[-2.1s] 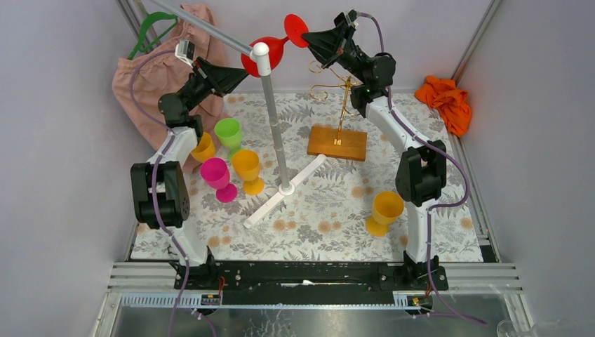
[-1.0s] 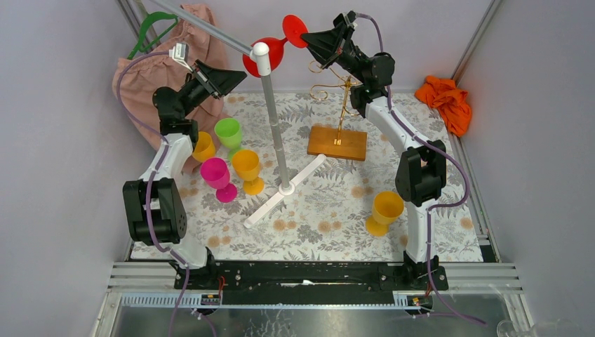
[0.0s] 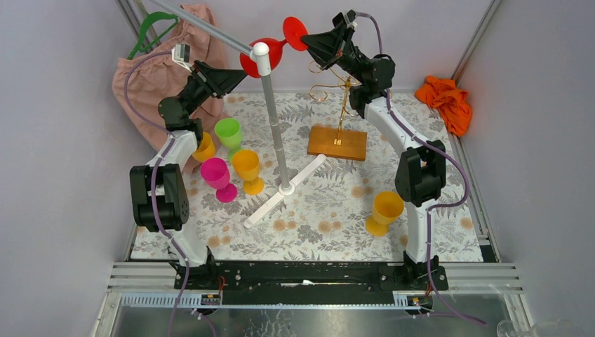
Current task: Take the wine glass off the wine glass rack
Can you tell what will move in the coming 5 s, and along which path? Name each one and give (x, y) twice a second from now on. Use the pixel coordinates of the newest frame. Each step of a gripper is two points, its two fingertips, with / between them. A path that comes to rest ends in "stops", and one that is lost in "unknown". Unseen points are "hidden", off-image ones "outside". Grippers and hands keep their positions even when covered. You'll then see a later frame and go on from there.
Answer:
red wine glass: (271, 50) (273, 48) (270, 51) (270, 51) (273, 49) (265, 61) (256, 62) (252, 60) (247, 59) (237, 58) (228, 59)
robot's left gripper: (246, 70)/(244, 69) (241, 69)/(239, 71) (242, 74)/(241, 75) (242, 69)/(241, 70) (254, 65)/(253, 67) (252, 72)/(251, 76) (254, 70)/(254, 71) (251, 66)/(251, 66) (244, 64)/(244, 64) (231, 57)/(231, 57) (229, 58)/(229, 58)
robot's right gripper: (300, 38)/(300, 38) (301, 37)/(301, 37) (302, 41)/(302, 41) (301, 41)/(301, 41) (303, 42)/(303, 42) (305, 55)/(305, 55) (295, 48)/(295, 48) (292, 39)/(291, 40) (291, 35)/(282, 46) (291, 31)/(278, 48) (303, 13)/(288, 29)

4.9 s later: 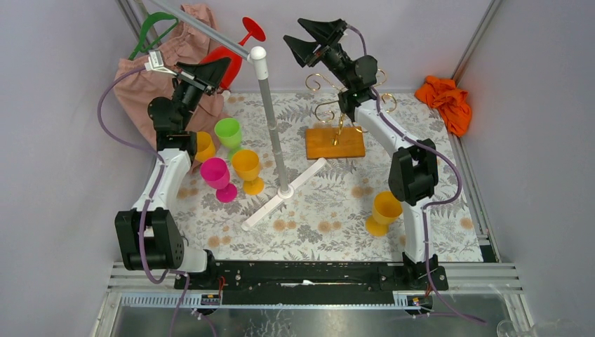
red wine glass: (229, 58) (226, 62) (217, 64) (177, 56) (178, 123) (180, 184) (190, 192) (190, 188) stops
robot's left gripper: (229, 57)/(229, 57) (226, 61)/(226, 61) (221, 60)/(221, 60) (184, 62)/(184, 62) (174, 121)/(174, 121) (192, 175)/(192, 175) (203, 184)/(203, 184) (202, 181)/(202, 181) (203, 180)/(204, 180) (194, 179)/(201, 174) (180, 137)/(188, 131)
robot's right gripper: (301, 17)/(286, 34) outside/(309, 5) outside/(339, 6) (408, 10)/(396, 23) (402, 40)/(394, 53) (392, 61)/(395, 75) (395, 78)/(406, 90) (394, 82)/(404, 95) (393, 82)/(403, 95) (393, 83)/(404, 96) (395, 84)/(408, 98)

